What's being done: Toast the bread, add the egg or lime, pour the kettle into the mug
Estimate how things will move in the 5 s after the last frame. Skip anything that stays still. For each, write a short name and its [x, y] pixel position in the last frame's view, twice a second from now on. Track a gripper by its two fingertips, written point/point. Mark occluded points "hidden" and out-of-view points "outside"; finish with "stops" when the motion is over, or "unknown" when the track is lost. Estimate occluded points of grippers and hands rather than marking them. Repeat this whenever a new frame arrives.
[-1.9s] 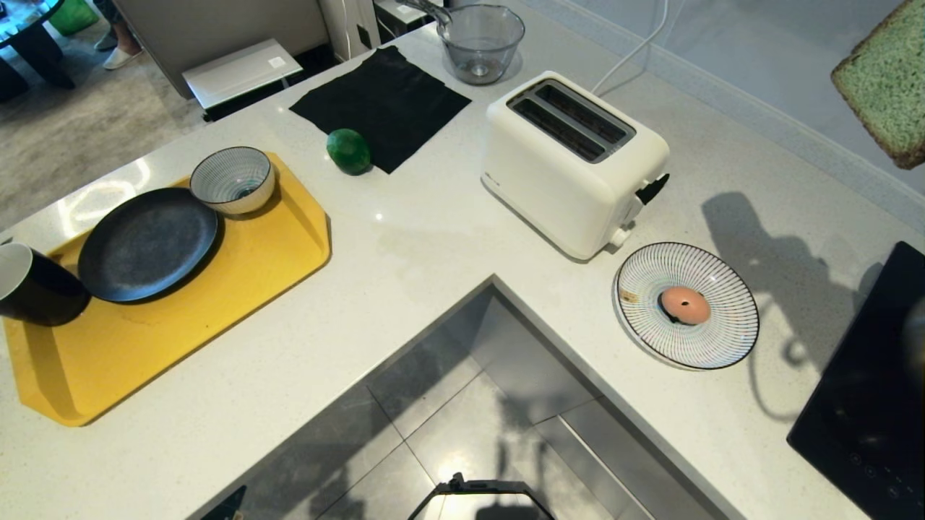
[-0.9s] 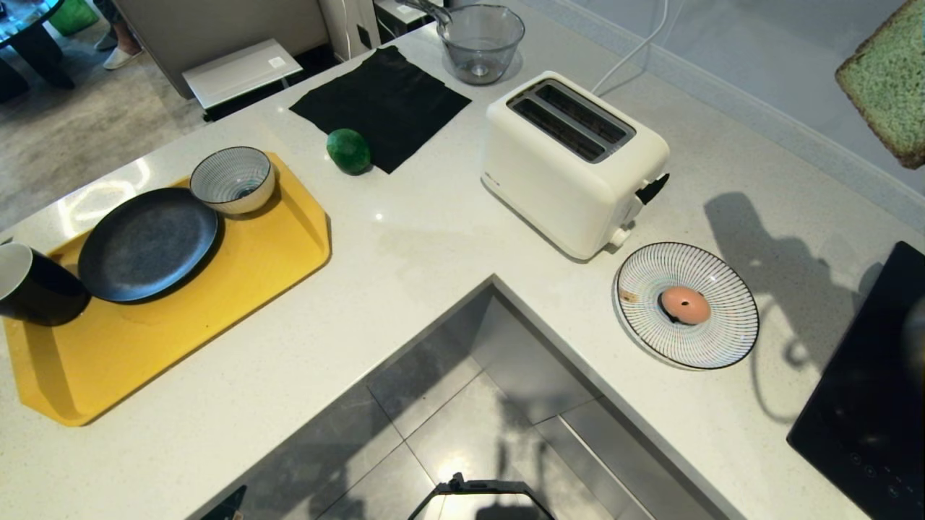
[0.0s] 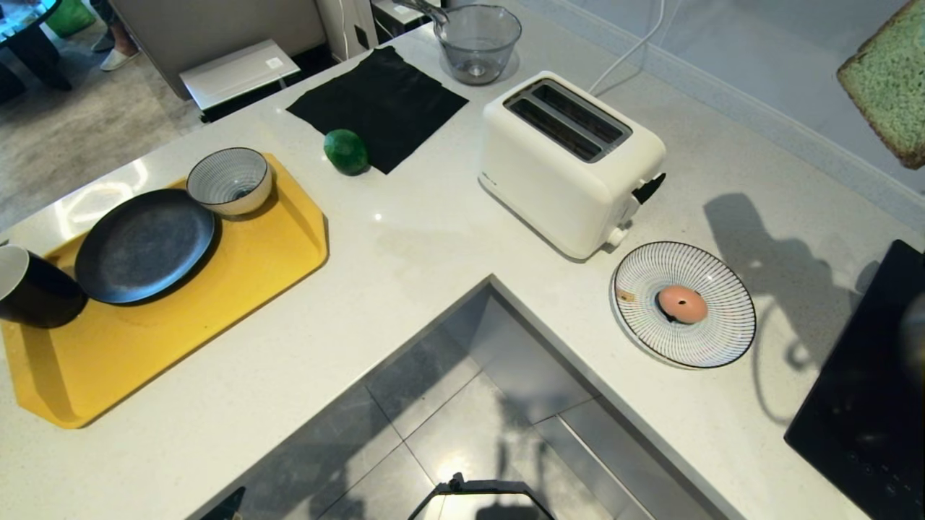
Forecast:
slice of green bread: [896, 84] [902, 85] [897, 83] [888, 84] [842, 86] [744, 92] [623, 137] [581, 160] [539, 183] [498, 197] [481, 191]
robot's right gripper: outside outside outside outside outside [789, 31]/[793, 31] [655, 91]/[658, 92] [628, 116]/[631, 117] [597, 138]/[599, 140] [531, 154]/[534, 156] [500, 150]/[502, 151]

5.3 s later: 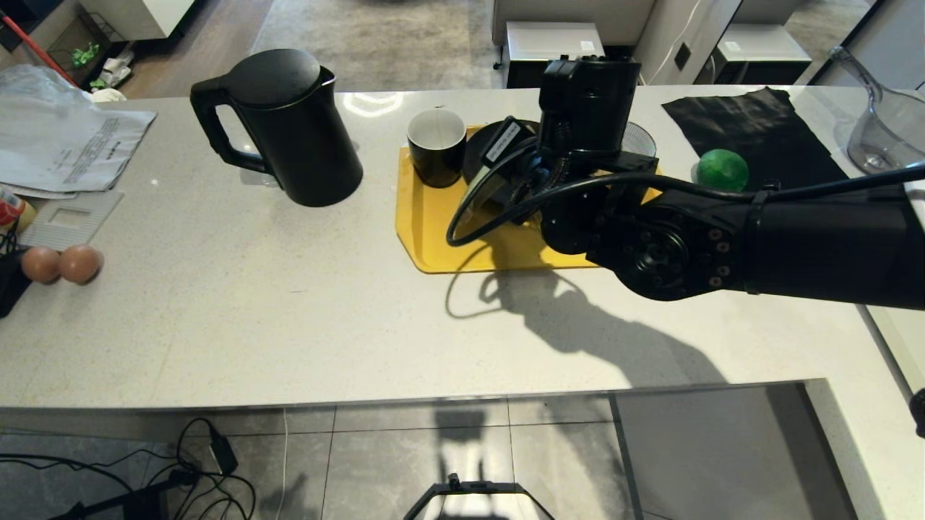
slice of green bread: [491, 186] [508, 177] [510, 181] [517, 183] [527, 184] [531, 185] [524, 189] [520, 190] stops
robot's right gripper: [513, 143]/[515, 144] [531, 127]/[533, 129] [530, 139]/[532, 140] [548, 150]/[550, 151] [565, 175]/[566, 176] [565, 176]/[567, 177] [557, 183]/[559, 184] [548, 181]/[556, 185] [529, 175]/[565, 197] [535, 172]/[583, 201] [595, 145]/[650, 181]

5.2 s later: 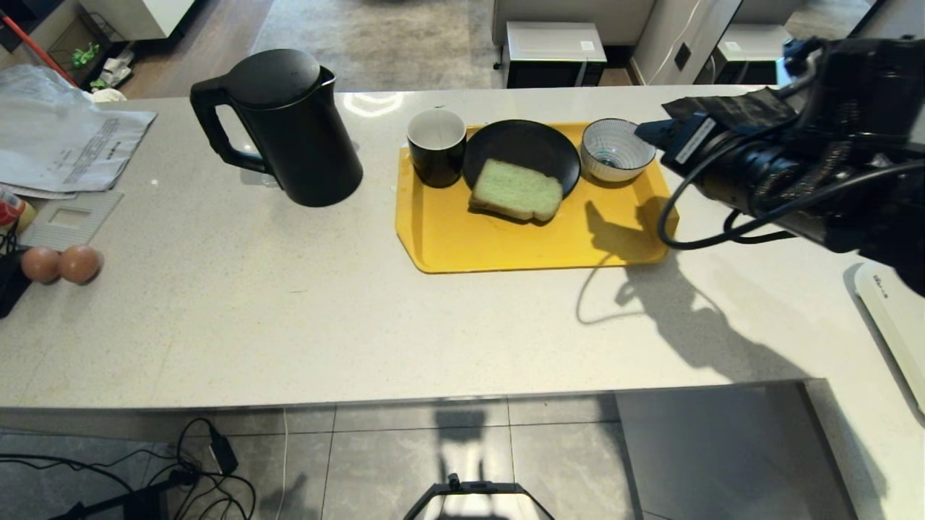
slice of green bread: [516, 191] [516, 191] [516, 191] [516, 191] [516, 191] [516, 191] [516, 191] [516, 191] [516, 191] [515, 191] [480, 195]
robot's right gripper: [638, 125]/[689, 161] [750, 117]/[754, 118] [846, 81]/[848, 81] outside outside outside outside outside outside stops

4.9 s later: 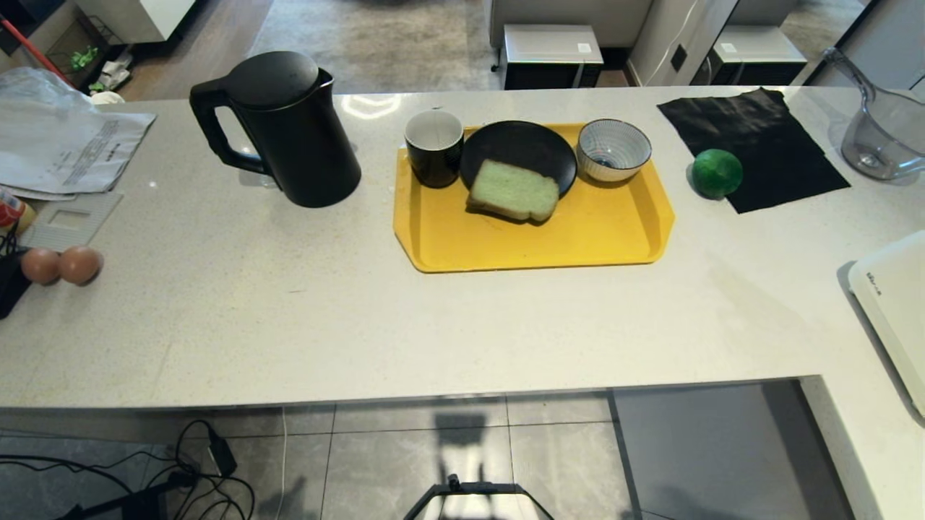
slice of green bread: [513, 192] [390, 204] [254, 244] [123, 304] [84, 322] stops
robot's right gripper: outside outside outside outside outside outside outside outside [900, 394]/[900, 392] [797, 368]/[792, 332] [746, 315]/[737, 260]

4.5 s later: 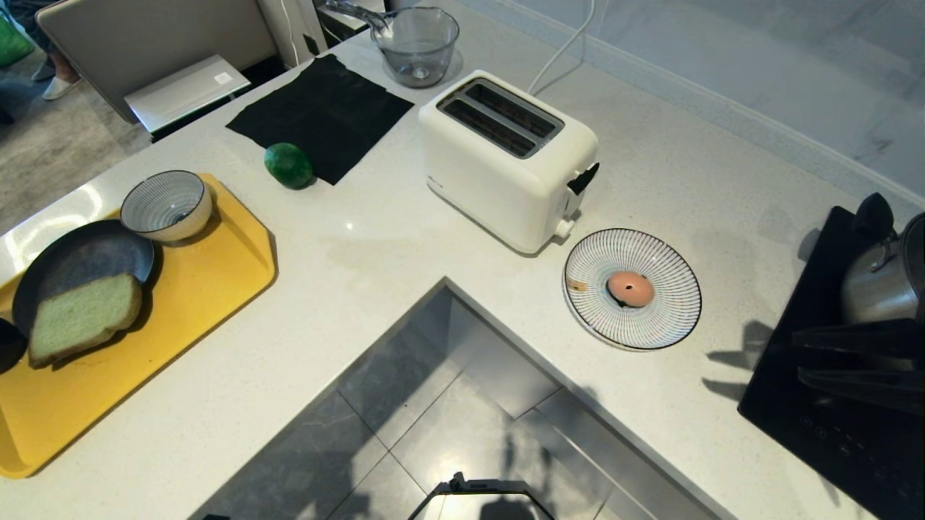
robot's right gripper: [802, 371]/[797, 338] [749, 318]/[739, 263] [727, 295]/[722, 232] [739, 246]/[742, 174] [806, 293]/[778, 206] [829, 335]/[781, 238] [854, 363]/[793, 263] [835, 371]/[775, 269] [762, 370]/[741, 283] [670, 341]/[681, 276] [653, 316]/[666, 252]

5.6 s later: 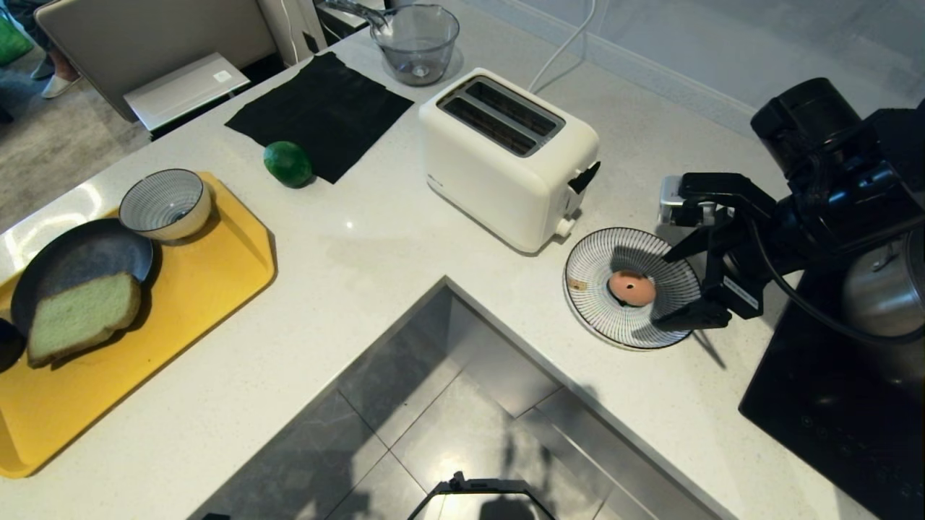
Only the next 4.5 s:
robot's right gripper: [655, 323]/[667, 257] [645, 331]/[656, 266] [627, 324]/[642, 262] [620, 319]/[636, 259] [618, 318]/[634, 259] [618, 315]/[635, 258] [618, 314]/[634, 257] stops

